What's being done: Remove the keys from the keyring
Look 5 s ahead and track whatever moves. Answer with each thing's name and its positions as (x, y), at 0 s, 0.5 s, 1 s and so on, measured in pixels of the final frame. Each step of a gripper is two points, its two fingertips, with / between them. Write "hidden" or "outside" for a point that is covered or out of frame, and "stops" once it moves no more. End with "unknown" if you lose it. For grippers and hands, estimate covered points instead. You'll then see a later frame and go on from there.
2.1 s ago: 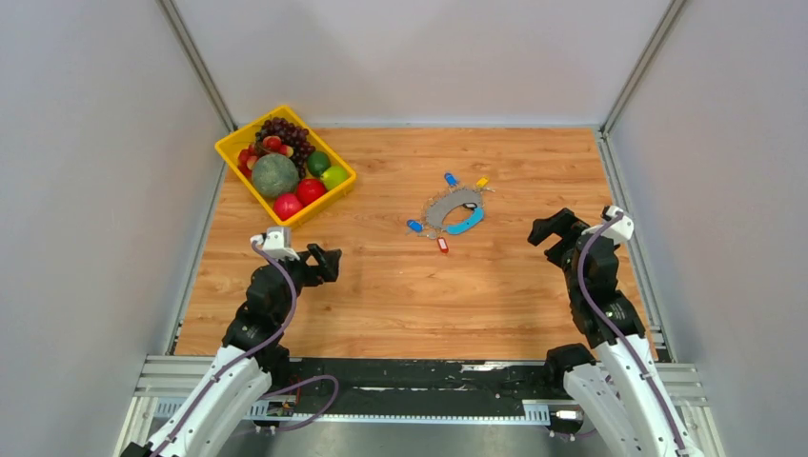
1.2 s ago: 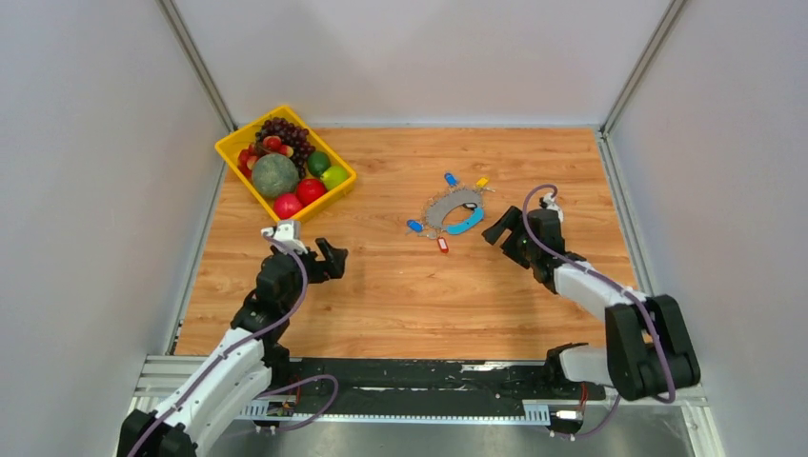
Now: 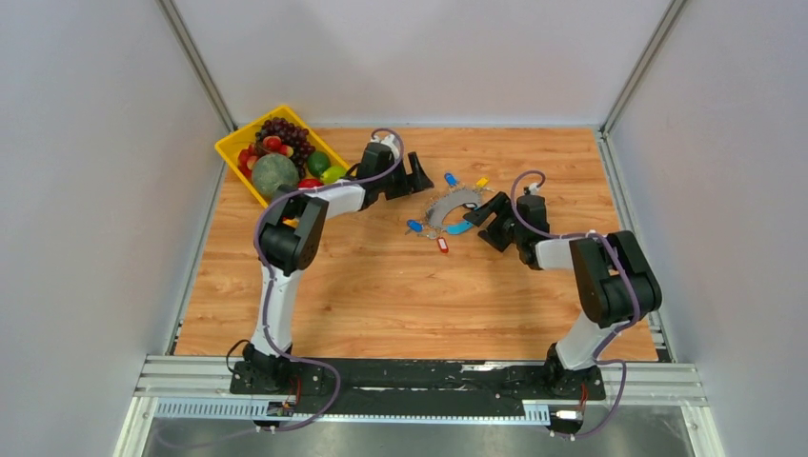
large grey keyring with blue handle and tagged keys: (454, 211) (457, 219) (461, 231) (464, 223) (467, 192) (458, 166) (459, 168) (462, 174) (460, 177) (462, 181) (463, 201)
key with blue tag: (414, 227) (420, 237) (428, 252) (435, 259) (442, 244) (441, 222) (438, 227) (437, 236) (435, 234) (432, 233) (424, 235)
robot's left gripper: (411, 191)/(433, 185) (445, 194)/(459, 190) (446, 222)/(454, 219) (413, 187)/(430, 186) (405, 240)/(421, 245) (408, 234)/(423, 247) (406, 225)/(420, 251) (418, 229)/(427, 257) (428, 224)/(435, 249) (439, 235)/(439, 235) (427, 251)/(427, 251)
robot's right gripper: (466, 215)/(480, 232) (461, 209)/(474, 224) (468, 229)/(470, 232) (468, 218)/(469, 218) (471, 190)/(471, 190) (464, 162)/(464, 162) (464, 164)/(464, 163) (471, 175)/(471, 174) (465, 181)/(466, 181) (467, 180)/(467, 180) (474, 205)/(483, 203)

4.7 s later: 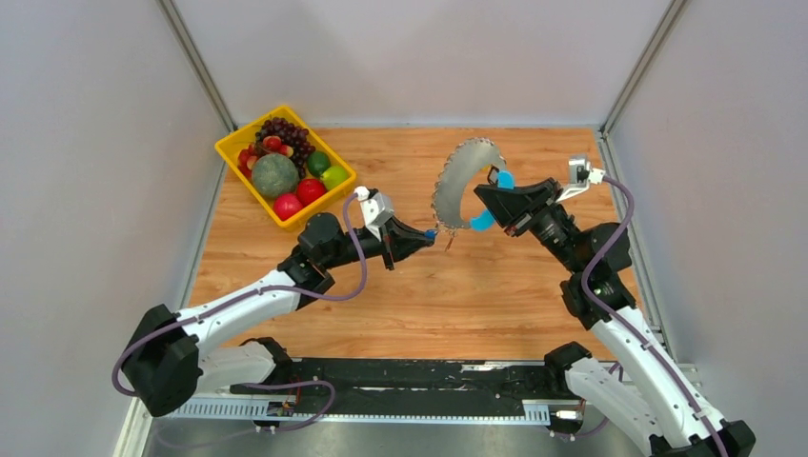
large grey keyring with blue handle and tagged keys: (470, 186) (459, 212) (404, 258) (413, 254) (400, 267) (424, 278) (404, 273) (401, 268) (403, 247) (389, 240) (387, 246)
key with blue tag: (429, 235) (420, 235) (403, 240) (395, 243) (403, 241) (405, 246) (405, 246) (396, 234) (389, 224) stops
robot's left gripper: (434, 239)/(434, 239) (422, 245)/(422, 245) (396, 248)/(396, 248) (392, 249)/(392, 249) (403, 244)/(403, 244) (405, 252)/(405, 252) (405, 253)/(405, 253) (399, 242)/(399, 242) (389, 227)/(389, 227) stops
robot's right gripper: (477, 186)/(478, 186) (468, 219)/(484, 217) (471, 235)/(490, 230) (455, 256)/(468, 243) (428, 263)/(433, 253) (414, 260)/(417, 250) (405, 263)/(409, 249) (416, 260)/(424, 242) (413, 266)/(424, 242) (400, 254)/(415, 231) (399, 250)/(414, 228)

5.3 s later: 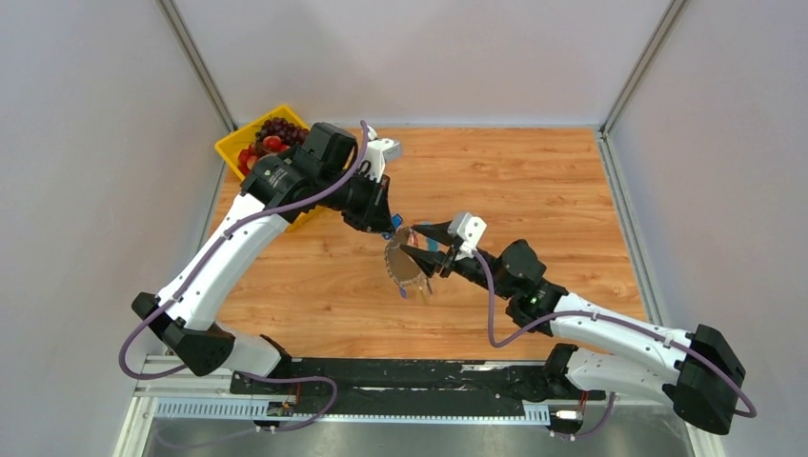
large grey keyring with blue handle and tagged keys: (408, 258) (407, 258) (409, 261) (393, 254) (398, 257) (405, 262) (410, 265) (403, 260) (395, 255) (394, 257) (391, 263)
key with blue tag: (394, 225) (395, 228) (396, 228) (396, 228) (396, 236) (396, 243) (399, 244) (394, 236) stops
robot's left gripper: (394, 230)/(394, 230) (397, 233)/(397, 233) (399, 233)/(399, 233) (398, 234)/(398, 234) (395, 239)/(395, 239) (397, 248)/(397, 248) (399, 247)/(399, 247) (393, 236)/(393, 236) stops
robot's right gripper: (401, 245)/(412, 227) (393, 242)/(402, 225) (393, 238)/(400, 226) (399, 232)/(399, 232) (405, 241)/(405, 241) (407, 249)/(407, 249) (413, 248)/(413, 248) (411, 258)/(418, 242) (395, 245)/(400, 234) (392, 244)/(397, 232) (389, 240)/(393, 232)

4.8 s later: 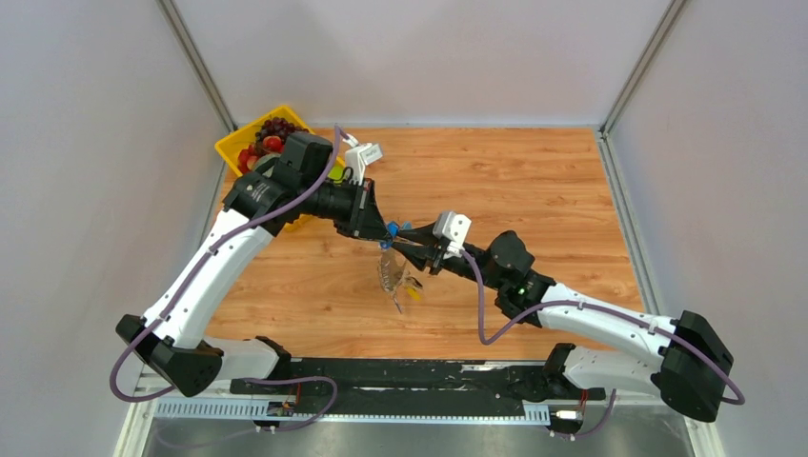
large grey keyring with blue handle and tagged keys: (395, 266) (383, 258) (404, 264) (400, 261) (397, 259) (399, 266) (394, 262) (377, 259) (393, 262) (377, 260) (390, 279)
key with blue tag: (390, 232) (388, 235) (389, 238) (389, 243) (390, 243) (383, 241) (379, 236) (374, 226) (377, 231) (374, 230) (376, 244)
robot's left gripper: (392, 238)/(392, 238) (391, 241)/(391, 241) (390, 241)/(390, 241) (390, 250)/(390, 250) (392, 253)/(392, 253) (386, 245)/(386, 245) (380, 240)/(380, 240) (375, 231)/(375, 231) (378, 236)/(378, 236) (375, 233)/(375, 233) (373, 248)/(373, 248)
robot's right gripper: (389, 242)/(394, 232) (392, 236)/(392, 235) (398, 242)/(398, 242) (400, 247)/(400, 247) (395, 247)/(395, 247) (397, 242)/(397, 242) (394, 240)/(394, 240) (380, 234)/(380, 234) (377, 239)/(385, 224) (400, 236)/(411, 216) (399, 228)/(410, 213)

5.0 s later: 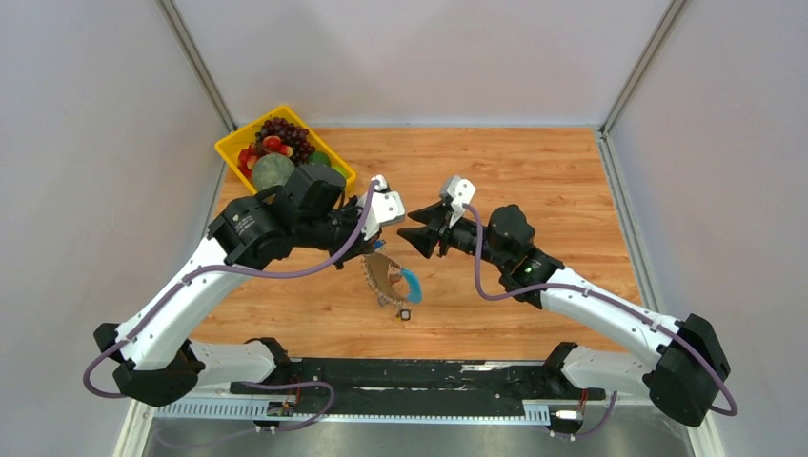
large grey keyring with blue handle and tagged keys: (391, 280) (383, 265) (383, 291) (395, 278) (378, 278) (377, 277) (391, 285) (377, 294) (380, 280) (388, 275) (406, 269)
key with blue tag: (376, 245) (372, 242) (377, 247) (380, 247) (376, 250) (375, 251) (375, 255) (375, 255) (372, 254) (379, 255) (390, 255)
robot's left gripper: (373, 249)/(373, 249) (371, 247)/(371, 247) (376, 249)/(376, 249) (378, 252)/(378, 252) (377, 254)/(377, 254) (374, 255)/(374, 255) (374, 257)/(374, 257) (376, 260)/(376, 260) (365, 257)/(365, 257) (376, 262)/(376, 262) (387, 259)/(387, 259)
robot's right gripper: (398, 230)/(408, 215) (389, 254)/(392, 236) (387, 260)/(388, 242) (386, 261)/(385, 245) (384, 251)/(384, 251) (386, 249)/(386, 244) (386, 259)/(386, 240) (377, 260)/(377, 257) (380, 251)/(380, 251) (384, 244)/(384, 244) (403, 233)/(403, 233)

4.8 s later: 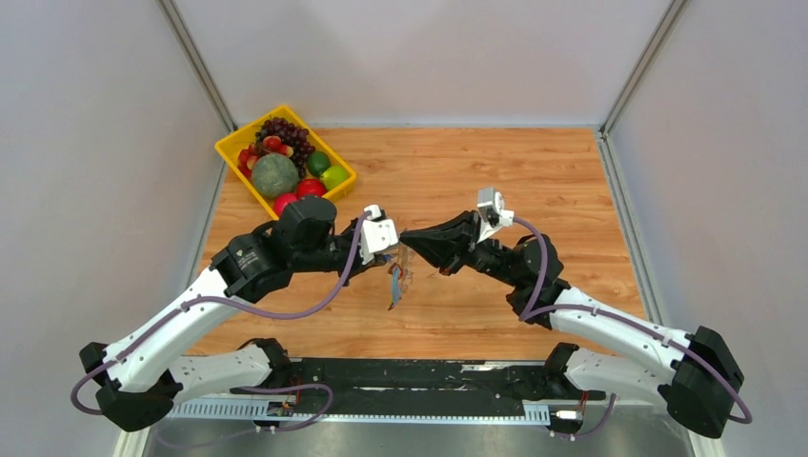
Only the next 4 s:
large grey keyring with blue handle and tagged keys: (400, 269) (418, 269) (437, 254) (463, 259) (452, 252) (453, 233) (465, 220) stops
key with blue tag: (390, 255) hidden (372, 222) (380, 226) (378, 251) stops
robot's left gripper: (385, 261)/(385, 261) (381, 241)/(381, 241) (370, 228)/(370, 228) (377, 230)/(379, 230) (357, 228)/(386, 232) (349, 235)/(378, 238) (338, 228)/(368, 233) (310, 223)/(344, 220) (248, 192)/(289, 182)
robot's right gripper: (401, 234)/(401, 234) (412, 239)/(412, 239) (446, 224)/(446, 224) (469, 219)/(469, 219) (460, 217)/(460, 217) (465, 189)/(465, 189) (485, 179)/(494, 180) (499, 155)/(536, 163) (550, 160)/(595, 166)

